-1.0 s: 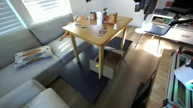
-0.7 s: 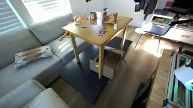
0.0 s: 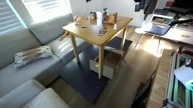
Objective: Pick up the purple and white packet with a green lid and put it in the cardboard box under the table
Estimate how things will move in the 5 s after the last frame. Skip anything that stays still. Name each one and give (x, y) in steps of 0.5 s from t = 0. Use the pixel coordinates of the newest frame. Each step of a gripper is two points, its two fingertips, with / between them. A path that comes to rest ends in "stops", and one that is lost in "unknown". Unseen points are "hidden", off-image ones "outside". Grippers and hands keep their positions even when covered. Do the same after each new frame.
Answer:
purple and white packet with green lid: (104, 16) (104, 16) (104, 16) (104, 16) (104, 16) (104, 16) (104, 16) (104, 16) (104, 15) (105, 13) (112, 7)
gripper: (141, 10)/(138, 12) (134, 1)/(128, 2) outside outside outside (117, 3)/(108, 2) (113, 7)/(105, 6) (109, 10)/(103, 9) (105, 12)/(103, 11) (106, 7)/(104, 7) outside

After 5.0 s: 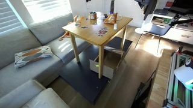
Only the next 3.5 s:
purple and white packet with green lid: (112, 7) (125, 14) (132, 26) (132, 27) (130, 36) (126, 45) (122, 49) (120, 50)
gripper: outside (128, 7)/(126, 7) (136, 23)/(133, 23) (134, 22)/(132, 22) (134, 33)/(132, 33) (128, 41)/(126, 40) (125, 46)/(124, 45) (122, 48)/(121, 47)

